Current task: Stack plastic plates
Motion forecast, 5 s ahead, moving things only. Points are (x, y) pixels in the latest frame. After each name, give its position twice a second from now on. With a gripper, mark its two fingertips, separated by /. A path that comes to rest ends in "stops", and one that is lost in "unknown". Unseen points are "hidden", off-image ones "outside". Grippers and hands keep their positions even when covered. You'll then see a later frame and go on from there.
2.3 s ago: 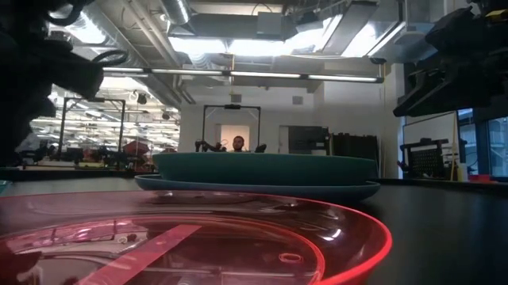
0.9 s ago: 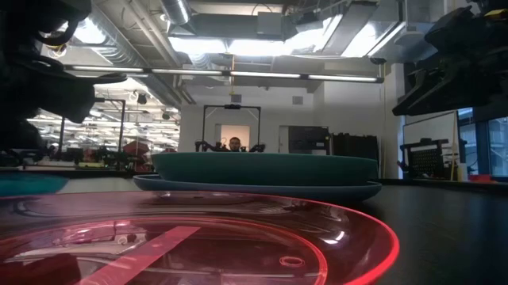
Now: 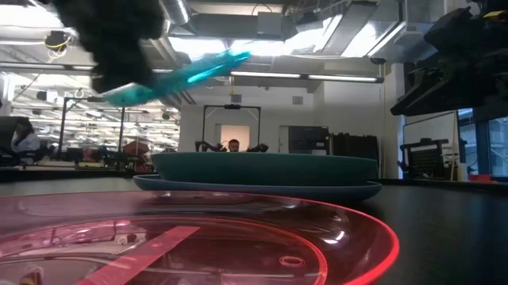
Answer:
translucent teal plate: (172, 80) (234, 130) hidden hidden hidden hidden hidden hidden hidden hidden hidden
translucent pink plate: (179, 245) (179, 245) (179, 245) (179, 245) (179, 245) (179, 245) (165, 178) (186, 108) (222, 97) (256, 119) (283, 137)
robot's left gripper: (153, 87)/(153, 87) (222, 101)/(222, 100) (224, 113)/(229, 105) (155, 109)/(153, 82) (93, 200)/(97, 173) (90, 222)/(96, 195) (102, 208)/(102, 201) (139, 176)/(139, 175) (234, 107)/(234, 107) (248, 122)/(249, 122) (235, 145)/(237, 143)

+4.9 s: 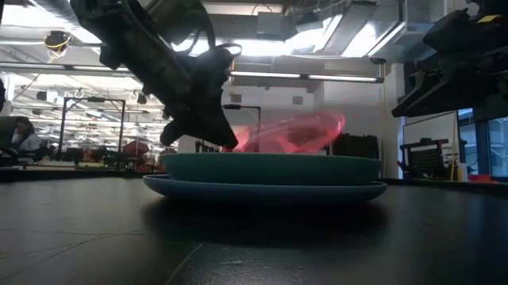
translucent orange plate: hidden hidden hidden hidden hidden hidden hidden (459, 81) (361, 94) (284, 123) hidden
robot's left gripper: (235, 145)/(236, 144) (237, 116)/(244, 108) (276, 83)/(282, 77) (279, 85)/(286, 79) (279, 85)/(286, 79) (279, 85)/(286, 80) (279, 86)/(286, 80) (279, 82)/(286, 75) (233, 5)/outside (235, 3)/outside (234, 7)/outside
robot's right gripper: (404, 115)/(393, 116) (410, 114)/(396, 116) (421, 111)/(404, 115) (493, 154)/(460, 165) outside outside outside outside (326, 78)/(326, 78) (292, 114)/(292, 114) (287, 126)/(285, 132)

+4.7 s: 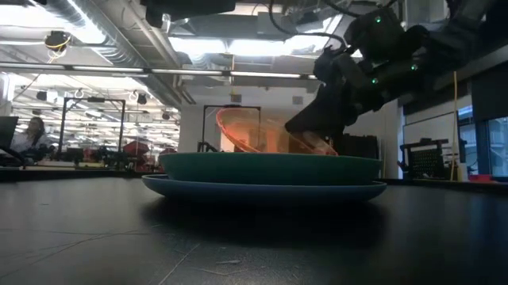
robot's left gripper: (235, 3)/outside (238, 21)/(247, 13) (264, 47)/(268, 43) (204, 53)/(204, 52) (161, 61)/(161, 61) (148, 68)/(148, 68) (146, 68)/(146, 68) (139, 65)/(139, 65) (134, 73)/(134, 73) stops
robot's right gripper: (285, 126)/(285, 127) (299, 94)/(296, 102) (344, 58)/(342, 63) (347, 64)/(346, 66) (349, 72)/(349, 72) (379, 74)/(379, 75) (390, 90)/(390, 90) stops

